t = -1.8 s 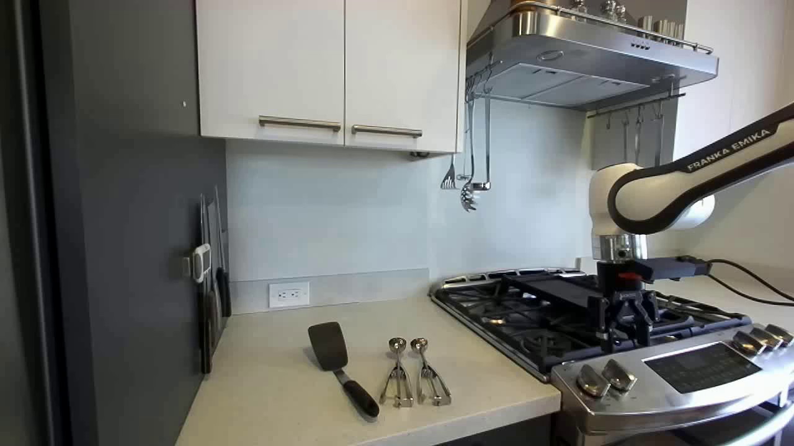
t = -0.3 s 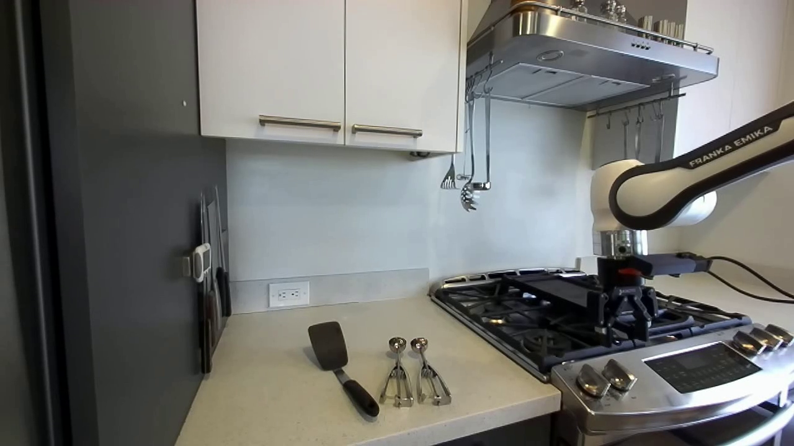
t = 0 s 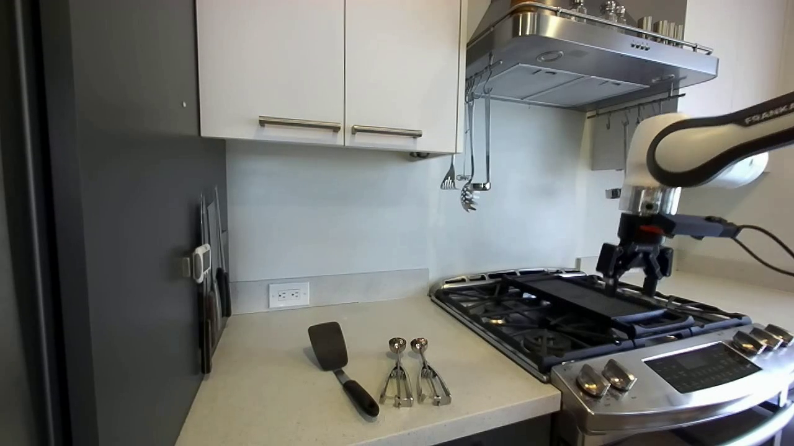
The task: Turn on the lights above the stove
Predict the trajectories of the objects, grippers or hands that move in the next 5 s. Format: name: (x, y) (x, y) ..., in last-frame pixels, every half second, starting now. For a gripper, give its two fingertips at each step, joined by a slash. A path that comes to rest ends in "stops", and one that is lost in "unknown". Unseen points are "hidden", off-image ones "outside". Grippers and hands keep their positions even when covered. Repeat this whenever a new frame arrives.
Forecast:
gripper: (645, 298)/(610, 298) (680, 212)/(644, 205) (699, 157)/(663, 147) (698, 140)/(662, 130) (744, 33)/(710, 20) outside outside outside (682, 13)/(662, 11) (659, 27)/(658, 27) (652, 35)/(652, 35)

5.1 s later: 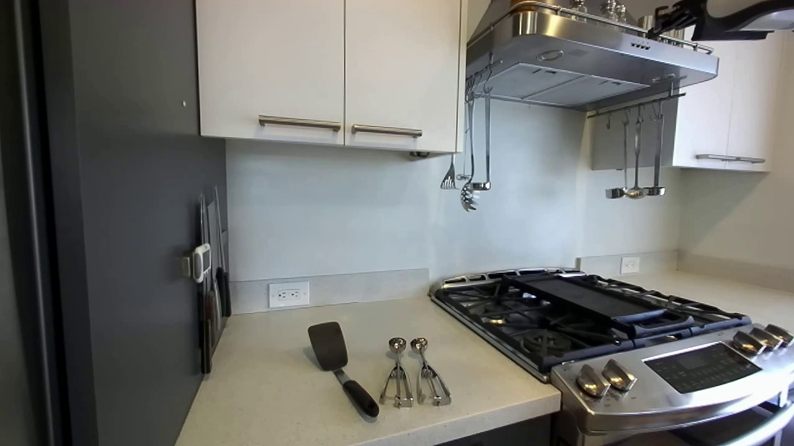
gripper: (651, 35)/(650, 35) (642, 39)/(642, 39) (640, 41)/(639, 41) (638, 42)/(638, 42) (635, 44)/(634, 44) (634, 44)/(634, 44) (642, 34)/(642, 34) (668, 32)/(667, 32) (668, 34)/(668, 34) (652, 37)/(652, 37) (643, 44)/(643, 44)

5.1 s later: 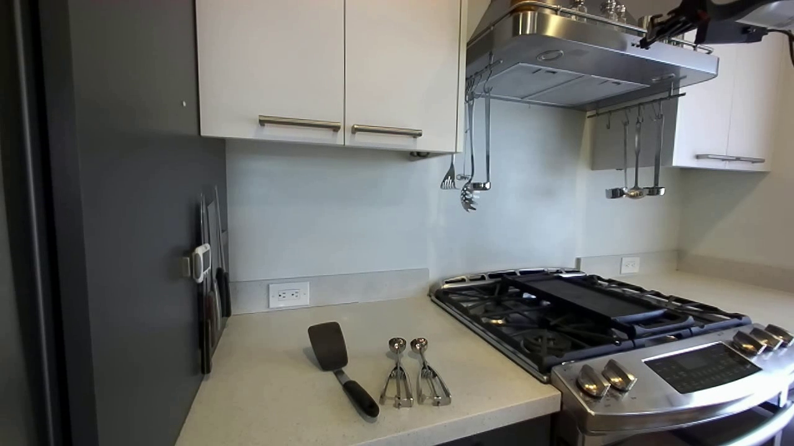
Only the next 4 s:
gripper: (643, 45)/(643, 45) (641, 45)/(641, 45) (636, 47)/(636, 47) (636, 45)/(636, 45) (635, 45)/(635, 45) (650, 39)/(650, 39) (684, 62)/(678, 62) (704, 100)/(684, 98) (701, 109)/(680, 106)

